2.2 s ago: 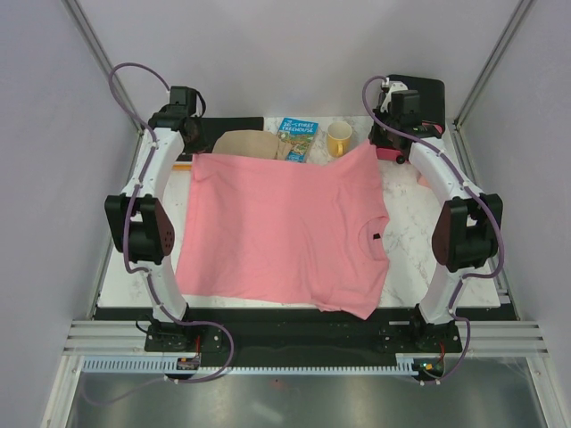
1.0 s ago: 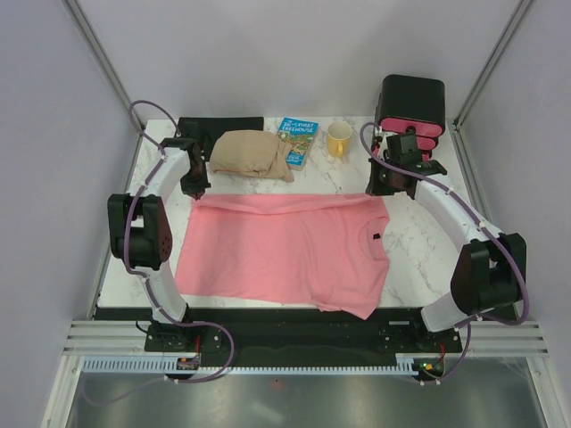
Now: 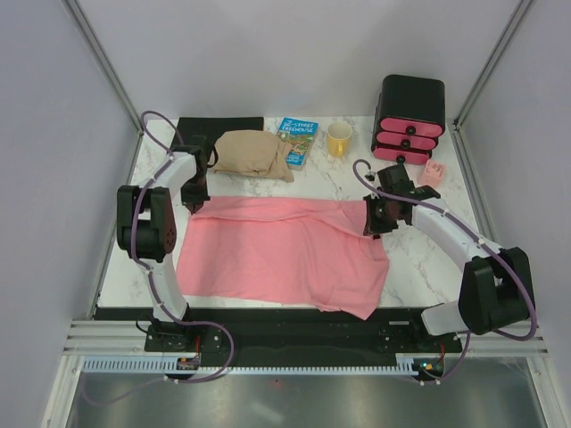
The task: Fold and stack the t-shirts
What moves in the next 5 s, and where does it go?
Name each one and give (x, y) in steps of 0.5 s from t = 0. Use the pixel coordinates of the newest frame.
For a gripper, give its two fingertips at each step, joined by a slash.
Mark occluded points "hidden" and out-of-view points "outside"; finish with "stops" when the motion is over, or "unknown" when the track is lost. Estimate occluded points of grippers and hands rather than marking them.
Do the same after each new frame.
robot's left gripper: (193, 213)/(193, 213) (190, 217)/(192, 217) (184, 203)/(192, 202) (192, 210)/(199, 209) (194, 208)/(200, 207) (194, 208)/(200, 207) (196, 207)/(202, 206) (198, 207)/(203, 206) (198, 207)/(203, 206) (202, 205)/(202, 205) (207, 212)/(207, 212)
robot's right gripper: (365, 233)/(365, 233) (363, 246)/(373, 245) (353, 210)/(365, 210) (341, 202)/(354, 203) (334, 211)/(346, 212) (334, 216)/(335, 216) (330, 220)/(330, 220) (316, 238)/(316, 238) (310, 244)/(317, 243) (338, 218)/(344, 217) (351, 220)/(353, 220)

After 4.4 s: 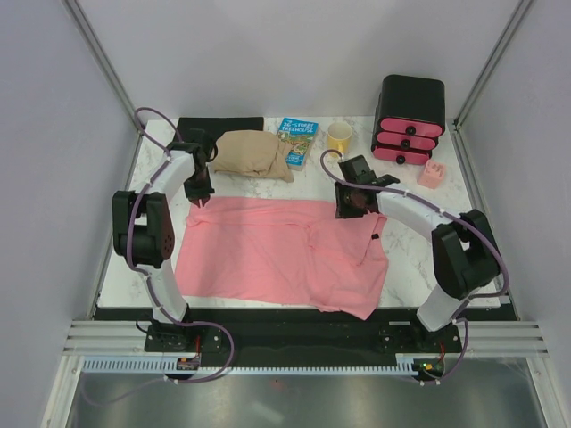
pink t-shirt: (285, 251) (287, 246) (289, 241) (288, 238) (287, 236) stops
robot's left gripper: (201, 205)/(202, 205) (207, 212)/(207, 212) (209, 205)/(209, 205) (208, 199)/(208, 199) (204, 207)/(204, 207) (198, 215)/(199, 215) (192, 192)/(197, 191) (190, 219)/(197, 217) stops
robot's right gripper: (337, 217)/(343, 216) (350, 221)/(352, 221) (357, 207)/(358, 207) (352, 199)/(357, 199) (350, 198)/(355, 198) (352, 197)/(359, 197) (357, 185)/(367, 185) (365, 218)/(378, 220) (362, 255)/(375, 263) (362, 270)/(378, 284) (362, 284)/(375, 299)

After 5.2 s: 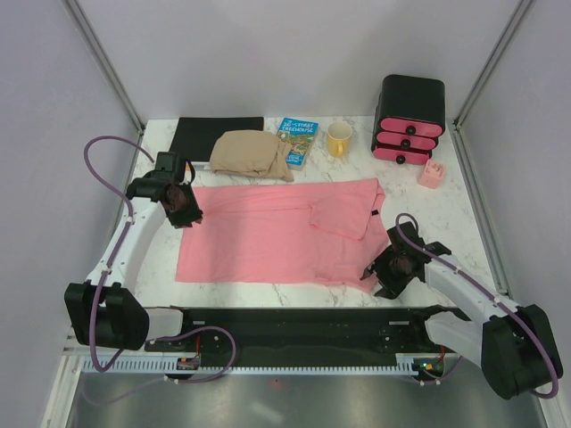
robot's left gripper: (192, 223)/(199, 221) (192, 227)/(199, 225) (194, 234)/(200, 232) (195, 237)/(201, 234) (195, 239)/(202, 237) (198, 239)/(204, 237) (200, 239)/(206, 237) (201, 239)/(206, 237) (196, 244)/(204, 241) (193, 259)/(203, 254) (180, 272)/(191, 264)
robot's right gripper: (361, 279)/(374, 293) (366, 282)/(366, 282) (359, 249)/(359, 249) (342, 226)/(342, 226) (337, 212)/(345, 220) (340, 242)/(352, 246) (339, 255)/(351, 258) (341, 262)/(341, 262) (339, 244)/(339, 244) (334, 223)/(334, 223) (327, 221)/(327, 221)

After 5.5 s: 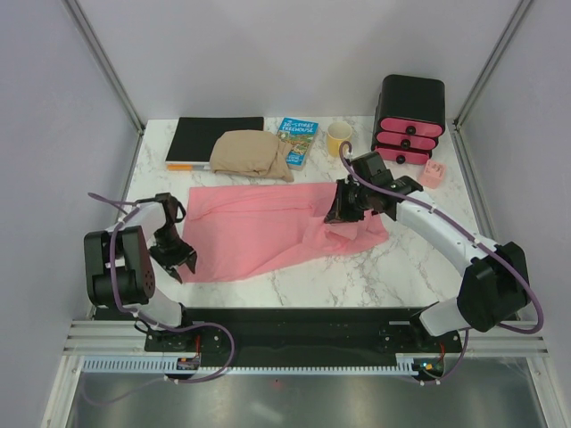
pink t-shirt: (277, 226) (277, 225) (277, 226) (277, 226) (282, 220) (283, 216) stops
robot's left gripper: (181, 281)/(192, 272) (181, 283)/(189, 276) (186, 281)/(187, 280) (187, 281)/(187, 281) (183, 252)/(183, 252) (183, 228)/(183, 228) (194, 217)/(194, 217) (196, 213)/(196, 213) (194, 210)/(194, 210) (198, 216)/(198, 216) (193, 226)/(193, 226)
robot's right gripper: (326, 220)/(326, 220) (330, 216)/(330, 216) (330, 216)/(330, 216) (332, 216)/(332, 216) (336, 200)/(336, 200) (332, 190)/(332, 190) (334, 190)/(334, 190) (335, 183)/(335, 183) (338, 182)/(338, 182) (340, 187)/(340, 187) (349, 194)/(349, 194)

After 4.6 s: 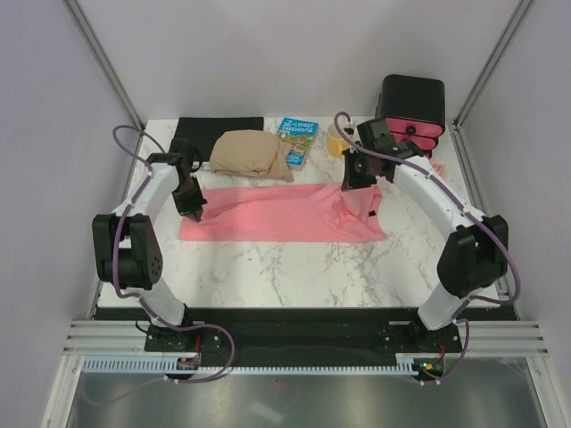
pink t-shirt: (285, 213) (285, 216) (280, 219) (277, 223) (282, 221) (284, 217) stops
robot's left gripper: (198, 219)/(198, 219) (193, 228)/(193, 228) (187, 240)/(187, 240) (186, 247)/(186, 247) (186, 232)/(186, 232) (189, 223)/(189, 223) (193, 220)/(193, 220) (194, 219)/(194, 219) (194, 209)/(196, 209) (188, 201)/(195, 199) (210, 205)/(218, 204)
robot's right gripper: (343, 188)/(343, 188) (350, 205)/(350, 205) (348, 231)/(348, 231) (350, 249)/(350, 249) (347, 228)/(347, 228) (345, 204)/(345, 204) (343, 190)/(343, 190) (341, 188)/(341, 188) (341, 188)/(341, 188) (342, 183)/(342, 183) (340, 181)/(340, 181)

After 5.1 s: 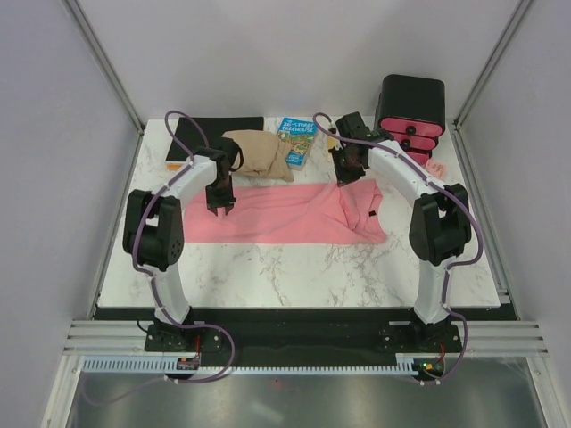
robot's left gripper: (218, 213)/(225, 213) (217, 220)/(224, 220) (214, 220)/(221, 220) (211, 224)/(217, 224) (211, 224)/(217, 224) (211, 224)/(217, 224) (213, 226)/(213, 226) (211, 226)/(211, 226) (209, 229)/(211, 228) (203, 214)/(207, 214) (205, 230)/(205, 230)
robot's right gripper: (340, 184)/(340, 184) (344, 188)/(355, 186) (346, 211)/(353, 210) (352, 208)/(357, 207) (347, 200)/(352, 200) (342, 220)/(342, 220) (344, 218)/(344, 218) (352, 214)/(352, 214) (356, 199)/(359, 199) (335, 201)/(338, 201) (341, 220)/(341, 220)

